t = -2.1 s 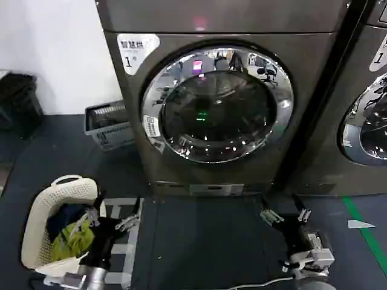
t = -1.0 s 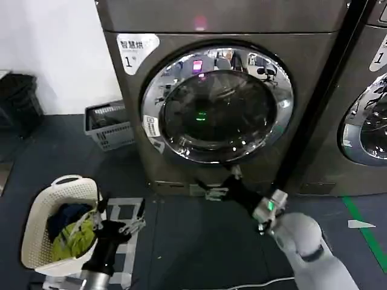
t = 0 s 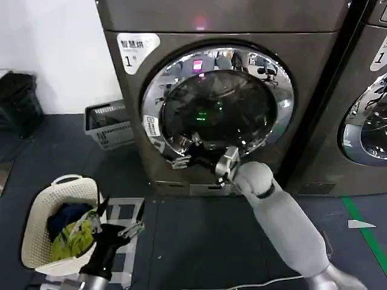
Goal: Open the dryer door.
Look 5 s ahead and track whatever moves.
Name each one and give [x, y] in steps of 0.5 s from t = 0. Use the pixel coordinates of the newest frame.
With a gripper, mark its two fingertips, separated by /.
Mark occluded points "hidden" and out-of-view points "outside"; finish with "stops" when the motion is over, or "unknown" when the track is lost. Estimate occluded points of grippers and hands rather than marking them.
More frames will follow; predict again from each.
round chrome-rimmed glass dryer door: [218, 105] [218, 105] [218, 105] [217, 109] [218, 122] [222, 129] [227, 136] [231, 142] [233, 145] [235, 148] [235, 148]
left gripper: [109, 196]/[145, 201] [111, 196]/[146, 201] [113, 197]/[147, 202] [106, 196]/[142, 202] [99, 192]/[132, 198] [96, 180]/[128, 187] [94, 167]/[123, 176] [98, 156]/[124, 166] [122, 150]/[146, 163] [147, 144]/[169, 159] [174, 148]/[191, 169]
right gripper: [161, 155]/[183, 132] [149, 148]/[169, 126] [144, 146]/[162, 126] [145, 159]/[162, 134] [152, 183]/[164, 150] [166, 205]/[172, 168] [179, 226]/[180, 187] [192, 243]/[189, 201] [207, 242]/[205, 200] [221, 240]/[221, 199] [259, 221]/[268, 186]

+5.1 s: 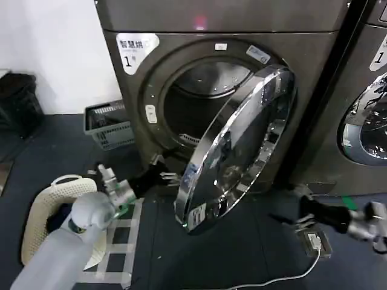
round chrome-rimmed glass dryer door: [235, 148] [246, 155] [268, 168] [295, 178] [328, 181] [347, 176] [360, 164] [364, 155] [365, 149] stops
left gripper: [180, 149]/[195, 172] [204, 164]/[216, 187] [223, 169]/[236, 192] [249, 171]/[263, 197] [279, 172]/[298, 201] [308, 172]/[330, 202] [328, 170]/[350, 200] [311, 162]/[331, 189] [299, 150]/[322, 178] [304, 127]/[339, 160] [293, 123]/[327, 160]
right gripper: [268, 216]/[279, 183] [340, 182]/[363, 159] outside outside outside outside outside outside outside outside outside

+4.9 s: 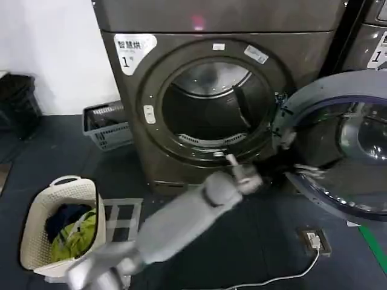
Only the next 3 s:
left gripper: [305, 121]/[342, 159] [245, 131]/[266, 166] [187, 159]/[195, 192] [134, 161]/[134, 190] [96, 176]/[88, 210] [76, 185]/[66, 219] [68, 190]/[58, 220]

